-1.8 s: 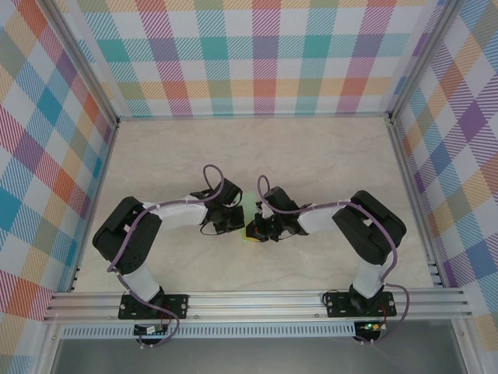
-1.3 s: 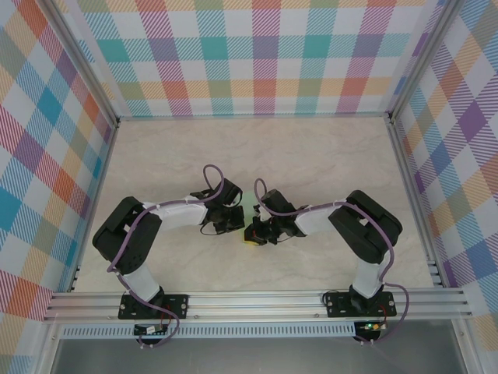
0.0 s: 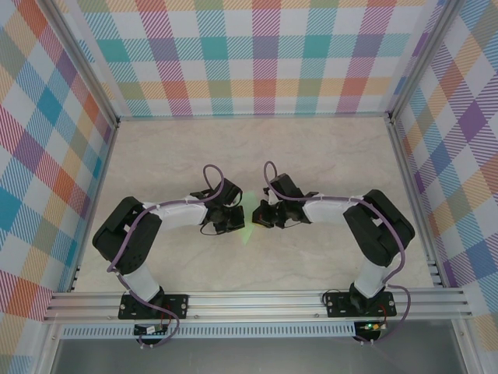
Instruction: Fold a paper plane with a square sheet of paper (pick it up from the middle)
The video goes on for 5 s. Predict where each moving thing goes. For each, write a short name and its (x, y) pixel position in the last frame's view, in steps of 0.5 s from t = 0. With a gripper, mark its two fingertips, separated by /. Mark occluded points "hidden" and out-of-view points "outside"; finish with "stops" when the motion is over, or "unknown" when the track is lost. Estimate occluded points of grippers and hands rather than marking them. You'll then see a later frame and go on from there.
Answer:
robot's left gripper: (241, 226)/(241, 226) (240, 226)/(240, 226) (242, 223)/(246, 221) (246, 236)/(247, 235) (245, 237)/(246, 237) (245, 237)/(245, 237) (244, 237)/(244, 237) (244, 237)/(244, 237) (244, 237)/(244, 237) (240, 230)/(243, 229) (238, 224)/(239, 224)
robot's right gripper: (252, 222)/(252, 222) (252, 224)/(252, 224) (253, 224)/(253, 224) (253, 224)/(253, 224) (253, 224)/(253, 224) (250, 228)/(250, 228) (264, 203)/(264, 203) (250, 222)/(250, 222) (263, 212)/(263, 212) (263, 208)/(270, 211) (258, 214)/(266, 218)

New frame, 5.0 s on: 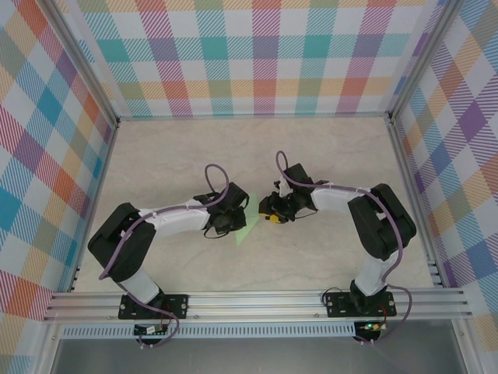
light green folded paper: (245, 214) (245, 214) (245, 214) (247, 206) (269, 208) (272, 208) (271, 208) (273, 208) (273, 209) (272, 210) (269, 211)
robot's left gripper: (238, 224)/(239, 224) (235, 226)/(235, 226) (235, 226)/(235, 226) (226, 220)/(238, 217) (222, 205)/(240, 202) (243, 215)/(256, 220) (252, 216)/(261, 224) (257, 218)/(259, 220) (257, 221)/(257, 221) (257, 221)/(257, 221) (252, 221)/(252, 221)
robot's right gripper: (258, 214)/(265, 218) (253, 216)/(259, 220) (252, 217)/(255, 219) (258, 212)/(258, 212) (272, 200)/(272, 200) (272, 210)/(272, 210) (268, 209)/(268, 209) (268, 209)/(268, 209) (266, 198)/(277, 207) (265, 206)/(275, 213) (262, 210)/(271, 216)

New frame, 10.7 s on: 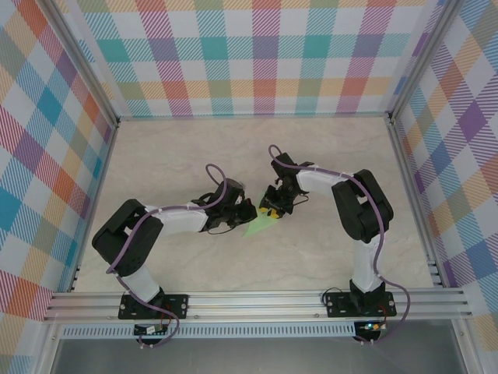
robot's right gripper: (265, 214)/(271, 218) (264, 214)/(271, 218) (264, 214)/(271, 218) (264, 211)/(271, 214) (265, 209)/(267, 210) (260, 216)/(260, 216) (262, 215)/(262, 216) (260, 212)/(261, 213) (267, 208)/(267, 208) (284, 190)/(285, 190) (267, 202)/(268, 203)

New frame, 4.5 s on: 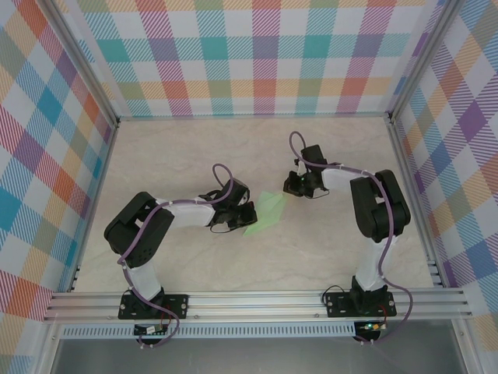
robot's left gripper: (254, 220)/(254, 220) (254, 220)/(254, 220) (253, 220)/(253, 220) (254, 221)/(254, 221) (254, 221)/(254, 221) (253, 219)/(255, 218) (256, 226)/(259, 224) (252, 229)/(254, 227) (250, 229)/(252, 228) (248, 231)/(249, 230) (246, 234)/(247, 233)
robot's right gripper: (284, 190)/(285, 191) (267, 202)/(268, 202) (277, 201)/(277, 201) (274, 196)/(274, 196) (262, 214)/(263, 214) stops

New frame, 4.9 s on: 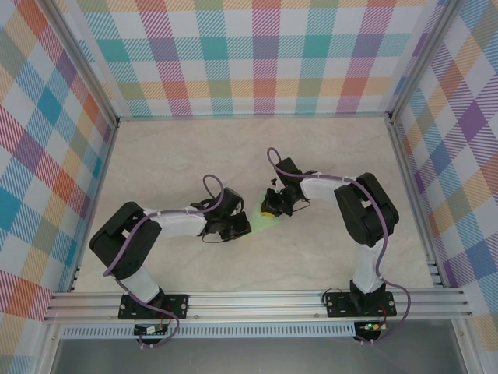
robot's left gripper: (247, 233)/(248, 232) (241, 237)/(242, 237) (249, 228)/(249, 228) (247, 230)/(247, 230) (247, 230)/(247, 230) (247, 230)/(247, 230) (246, 231)/(246, 231) (246, 231)/(246, 231) (242, 230)/(248, 228) (220, 212)/(236, 206) (214, 217)/(234, 209)
robot's right gripper: (264, 214)/(264, 214) (264, 214)/(264, 214) (264, 214)/(264, 214) (264, 213)/(264, 213) (252, 219)/(253, 219) (251, 224)/(252, 224) (260, 216)/(260, 216) (280, 197)/(280, 197) (285, 187)/(293, 191) (271, 204)/(280, 210) (260, 207)/(267, 211)

